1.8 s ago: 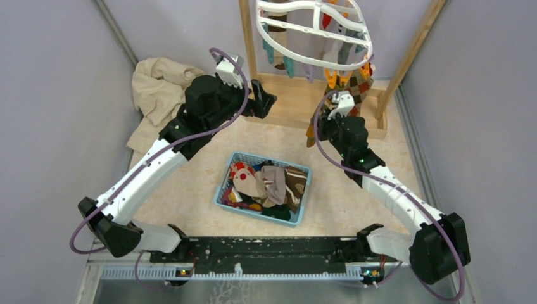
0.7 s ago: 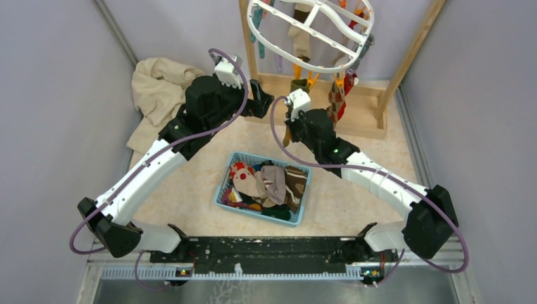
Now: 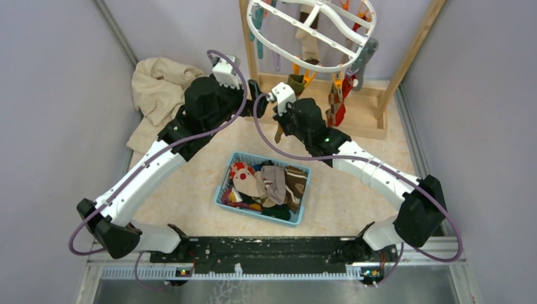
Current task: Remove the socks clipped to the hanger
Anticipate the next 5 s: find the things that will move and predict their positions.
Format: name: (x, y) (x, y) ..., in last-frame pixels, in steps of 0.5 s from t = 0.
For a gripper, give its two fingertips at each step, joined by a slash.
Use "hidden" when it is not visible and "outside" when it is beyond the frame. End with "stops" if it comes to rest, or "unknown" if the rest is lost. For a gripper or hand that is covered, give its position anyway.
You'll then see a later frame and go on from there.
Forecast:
olive and orange striped sock: (289, 108) (296, 112) (304, 115) (307, 114) (302, 113) (297, 112) stops
brown argyle sock: (335, 103) (329, 109) (331, 110) (335, 108) (331, 108) (327, 113) (327, 111) stops
robot's left gripper: (246, 91)/(270, 97) (240, 92)/(265, 98) (248, 72)/(273, 79) (278, 81)/(301, 91) (287, 80)/(310, 91) (295, 81)/(315, 91) (301, 81)/(318, 90) (298, 82)/(318, 93) (303, 79)/(322, 89) (306, 75)/(322, 83) (308, 77)/(320, 83)
robot's right gripper: (279, 115)/(280, 115) (283, 118)/(283, 118) (311, 130)/(312, 130) (313, 126)/(313, 125) (303, 128)/(303, 127) (298, 128)/(298, 128) stops

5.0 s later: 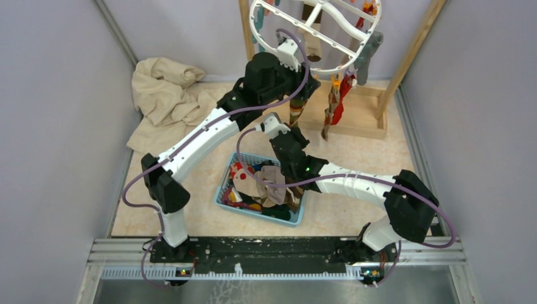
olive and orange striped sock: (296, 110) (295, 110) (295, 110) (294, 117) hidden hidden (277, 186) (274, 190) (271, 188) (279, 184) (274, 191)
brown argyle sock: (331, 111) (330, 111) (328, 111) (327, 110) (329, 109) (330, 108) (330, 107) (349, 111) (341, 104) (356, 103) (354, 101)
red sock: (341, 99) (340, 99) (339, 99) (337, 99) (340, 98) (341, 97) (342, 95) (359, 98) (358, 83) (373, 78) (371, 76)
grey sock: (367, 58) (366, 59) (367, 59) (364, 61) (367, 63) (366, 64) (365, 64) (368, 56) (359, 52) (364, 49) (358, 47)
brown and cream striped sock: (311, 32) (312, 32) (314, 31) (314, 32) (313, 36) (312, 37) (310, 36) (303, 39) (297, 37) (294, 41) (290, 40)
robot's left gripper: (308, 78)/(320, 83) (310, 79)/(318, 82) (304, 75)/(321, 81) (312, 75)/(316, 77) (304, 73)/(318, 79) (281, 69)/(298, 74) (263, 75)/(284, 82) (259, 89)/(280, 95) (256, 91)/(277, 98) stops
robot's right gripper: (296, 128)/(297, 127) (296, 128)/(297, 127) (295, 128)/(296, 128) (295, 129)/(296, 128) (297, 131)/(298, 131) (288, 150)/(289, 149) (277, 175)/(278, 175) (275, 199)/(280, 195) (273, 184)/(285, 175) (273, 191)/(282, 183) (275, 188)/(286, 180)

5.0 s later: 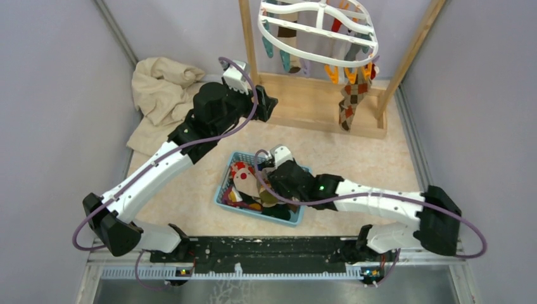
brown argyle sock: (353, 101) (360, 100) (360, 98) (365, 92) (364, 98) (365, 98) (362, 97) (351, 104) (337, 105) (312, 108) hidden
red sock: (371, 76) (378, 73) hidden hidden hidden hidden hidden hidden (340, 102) (321, 101) (322, 85)
grey sock: (357, 47) (355, 46) (351, 46) (351, 47) (351, 47) (349, 48) (349, 49) (357, 50) (367, 56) (366, 68) (363, 74)
brown and cream striped sock: (289, 40) (286, 39) (284, 43) (282, 47) (281, 52) (278, 52) (279, 53) (287, 47) (306, 37) (321, 27) (332, 28)
white sock with black stripes: (341, 57) (338, 62) (334, 59) (337, 59) (336, 59) (334, 60) (333, 60) (339, 66) hidden (378, 50) (381, 55)
robot's left gripper: (256, 93)/(277, 100) (257, 93)/(278, 100) (276, 97)/(295, 105) (278, 102)/(297, 111) (274, 106)/(294, 114) stops
robot's right gripper: (275, 187)/(287, 179) (277, 181)/(290, 173) (305, 153)/(320, 149) (344, 104)/(358, 106) (365, 69)/(377, 72) (356, 61)/(367, 61) (358, 60)/(363, 60) (339, 64)/(344, 63) (313, 68)/(317, 67) (291, 70)/(295, 68) (283, 64)/(287, 63)

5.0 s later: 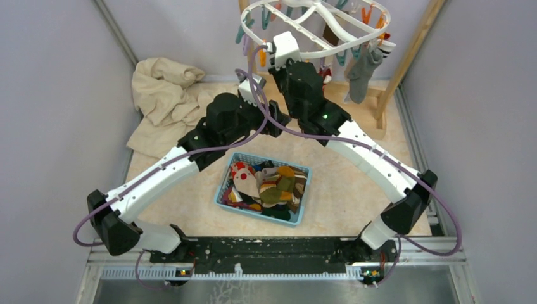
red sock: (322, 84) (309, 86) (305, 94) hidden (301, 97) stops
grey sock: (362, 75) (362, 80) (354, 86) (361, 80) (355, 83) stops
brown and cream striped sock: (332, 28) (357, 20) (351, 19) (351, 20) (351, 25) stops
white sock with black stripes: (382, 55) (383, 63) (375, 70) (377, 62) (375, 69) stops
robot's left gripper: (271, 108)/(290, 117) (265, 111)/(285, 119) (258, 111)/(279, 119) (256, 110)/(277, 118) (253, 109)/(276, 118) (249, 109)/(273, 117) (244, 116)/(268, 124) (238, 126)/(261, 135) (233, 133)/(256, 141) (238, 136)/(260, 143) (241, 129)/(264, 137)
robot's right gripper: (282, 64)/(286, 62) (271, 60)/(275, 59) (257, 78)/(272, 70) (269, 89)/(294, 77) (284, 125)/(298, 119) (282, 130)/(294, 126) (281, 154)/(305, 146) (288, 161)/(312, 153) (285, 159)/(310, 151) (290, 161)/(315, 153) (292, 167)/(318, 161)

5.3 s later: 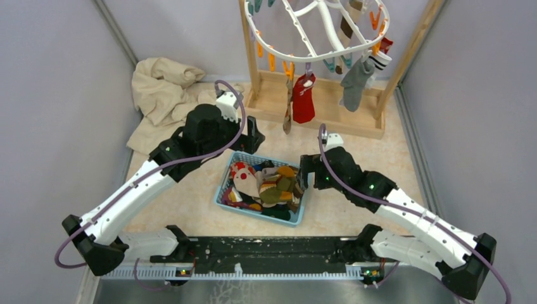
robot's left gripper: (241, 129)/(264, 137) (239, 128)/(263, 133) (247, 119)/(271, 123) (233, 111)/(255, 113) (233, 113)/(254, 115) (234, 113)/(255, 116) (234, 113)/(255, 116) (243, 101)/(263, 104) (248, 93)/(267, 96) (256, 106)/(274, 106) (251, 97)/(270, 98)
robot's right gripper: (296, 177)/(321, 173) (287, 172)/(309, 168) (285, 158)/(299, 154) (275, 132)/(291, 128) (282, 110)/(298, 108) (280, 112)/(294, 110) (287, 108)/(290, 107) (286, 111)/(287, 111) (287, 119)/(288, 119) (291, 127)/(291, 126) (285, 129)/(285, 128)

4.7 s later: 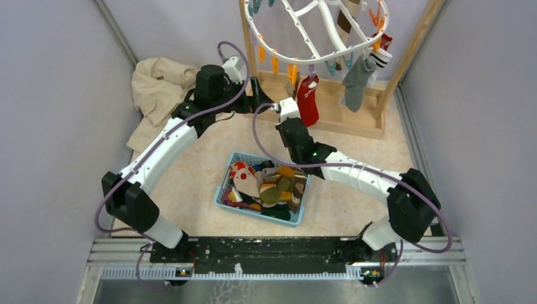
brown argyle sock: (289, 107) (285, 107) (284, 107) (284, 106) (284, 106) (284, 106) (284, 105) (283, 108) (282, 131) (280, 154) (279, 170)
brown and cream striped sock: (346, 22) (346, 19) (346, 21) (349, 24) (349, 25) (349, 25) (348, 25) (347, 26) (347, 29) (347, 33) (347, 36)
robot's left gripper: (254, 102)/(273, 103) (252, 85)/(271, 87) (267, 75)/(286, 79) (277, 72)/(297, 77) (287, 66)/(304, 72) (290, 67)/(303, 72) (291, 66)/(300, 69) (293, 63)/(299, 65) (294, 63)/(298, 64) (290, 65)/(298, 68) (278, 72)/(296, 78)
robot's right gripper: (289, 127)/(290, 127) (281, 132)/(282, 132) (281, 128)/(281, 128) (282, 123)/(282, 123) (282, 122)/(283, 122) (283, 122)/(283, 122) (283, 122)/(283, 122) (283, 121)/(283, 121) (283, 122)/(283, 122) (282, 132)/(283, 132) (274, 163)/(275, 162)

